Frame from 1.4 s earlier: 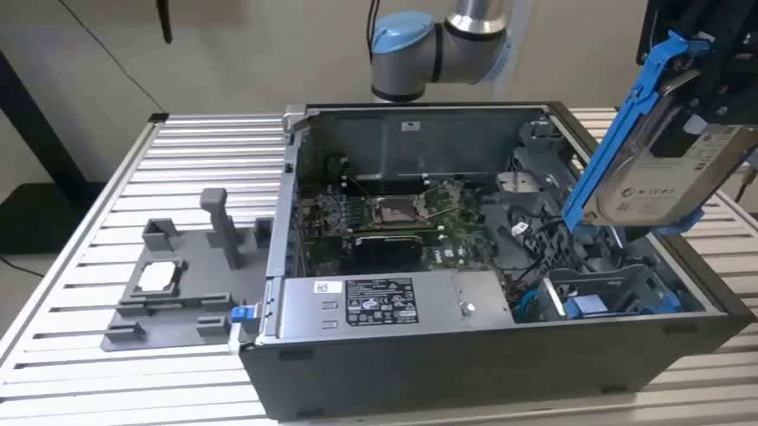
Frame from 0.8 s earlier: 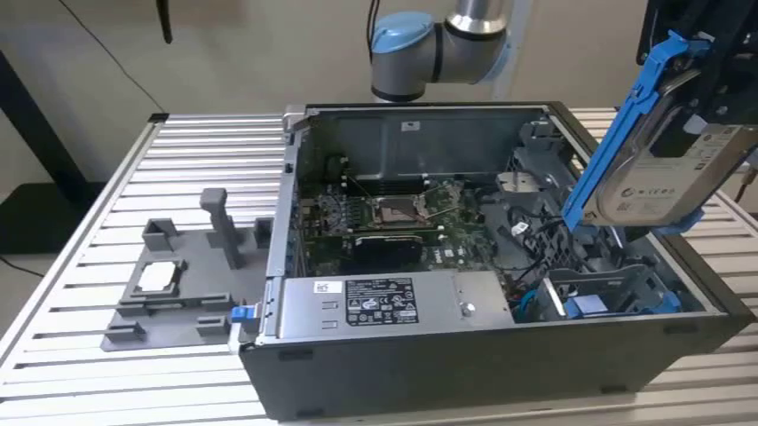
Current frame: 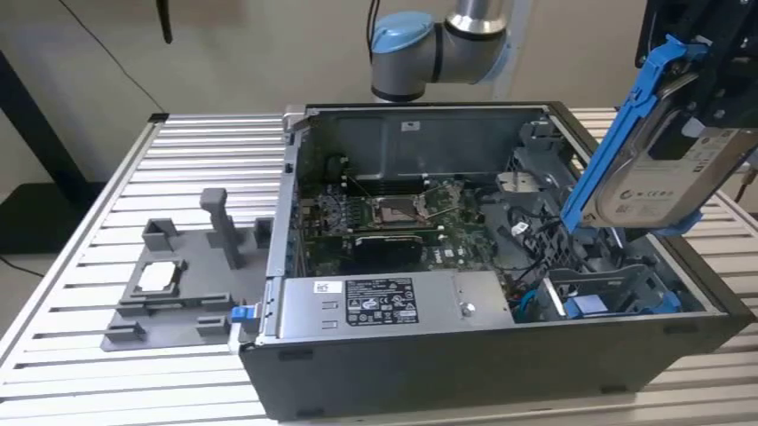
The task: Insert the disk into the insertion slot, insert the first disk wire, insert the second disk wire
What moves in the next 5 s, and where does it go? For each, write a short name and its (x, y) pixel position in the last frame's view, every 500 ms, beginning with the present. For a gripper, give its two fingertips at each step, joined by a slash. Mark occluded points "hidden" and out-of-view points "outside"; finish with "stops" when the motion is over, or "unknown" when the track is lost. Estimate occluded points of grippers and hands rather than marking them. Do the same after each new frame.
hard disk in blue caddy: (675, 153) (671, 163) (667, 174) (663, 184) (660, 195) (660, 203) (656, 210) (652, 214) (649, 212) (647, 217) (645, 222)
gripper: (643, 140)/(661, 157) (637, 149)/(655, 167) (634, 160)/(651, 178) (632, 171)/(649, 190) (632, 183)/(649, 202) (633, 193)/(649, 212) (631, 200)/(647, 219) (626, 200)/(642, 218) (623, 199)/(638, 217) (621, 203)/(637, 221) (620, 209)/(635, 227)

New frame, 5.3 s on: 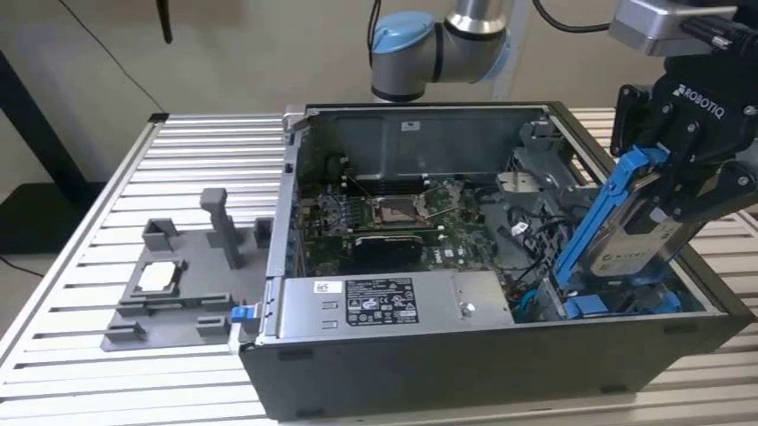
hard disk in blue caddy: (644, 226) (642, 229) (640, 232) (637, 236) (634, 242) (632, 246) (629, 249) (627, 253) (624, 257) (622, 261) (619, 265)
gripper: (618, 212)/(634, 231) (616, 216)/(631, 234) (614, 218)/(629, 236) (613, 221)/(627, 240) (609, 227)/(623, 245) (605, 234)/(619, 252) (602, 239)/(615, 257) (601, 239)/(615, 257) (599, 243)/(612, 261) stops

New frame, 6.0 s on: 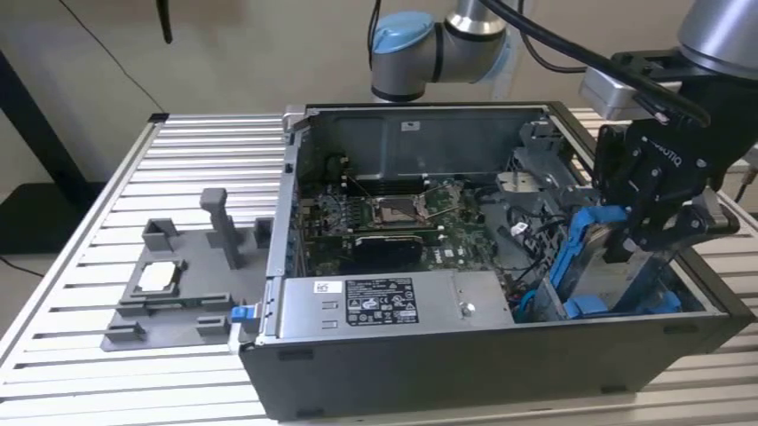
hard disk in blue caddy: (612, 275) (604, 286) (596, 298) (588, 309) (582, 318) stops
gripper: (595, 234)/(615, 261) (597, 237)/(610, 255) (599, 229)/(616, 253) (603, 224)/(621, 249) (616, 221)/(635, 246) (622, 217)/(642, 241) (625, 215)/(646, 238) (628, 216)/(648, 237) (635, 224)/(641, 231) (635, 225)/(642, 232) (633, 224)/(645, 236)

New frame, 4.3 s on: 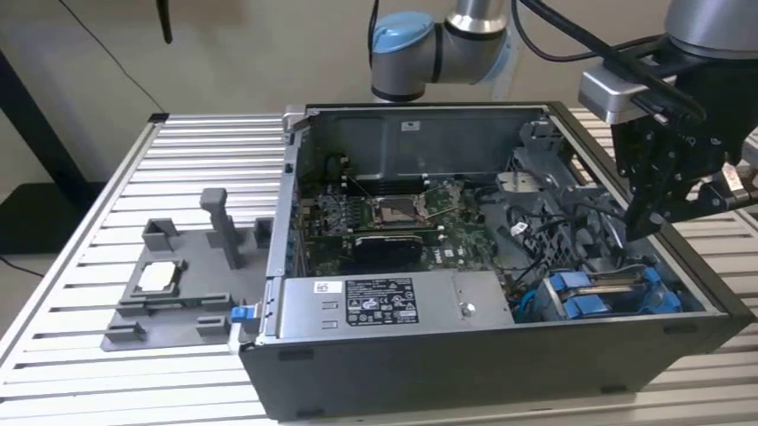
gripper: (635, 224)/(641, 231) (635, 225)/(643, 233) (632, 224)/(644, 236) (631, 224)/(643, 235) (633, 227)/(640, 233) (633, 227)/(639, 234) (627, 229)/(633, 236) (622, 231)/(628, 238) (616, 233)/(622, 239) (615, 235)/(621, 242) (617, 241)/(623, 248)

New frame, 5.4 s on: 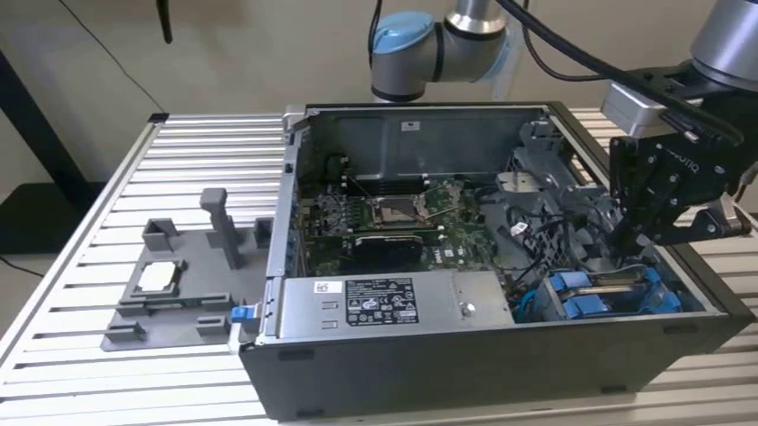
gripper: (618, 245)/(624, 252) (623, 248)/(629, 255) (622, 250)/(628, 257) (622, 252)/(628, 260) (621, 256)/(627, 263) (623, 260)/(629, 267) stops

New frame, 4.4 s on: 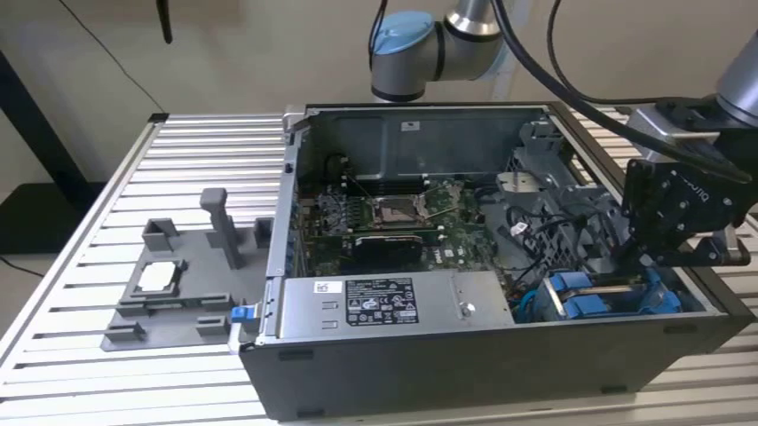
gripper: (622, 264)/(627, 271) (623, 265)/(628, 272) (623, 266)/(627, 273) (621, 267)/(626, 275) (622, 261)/(630, 275) (626, 255)/(634, 269) (630, 249)/(639, 263) (635, 242)/(644, 255) (641, 235)/(650, 248) (642, 233)/(652, 246) (638, 226)/(647, 239)

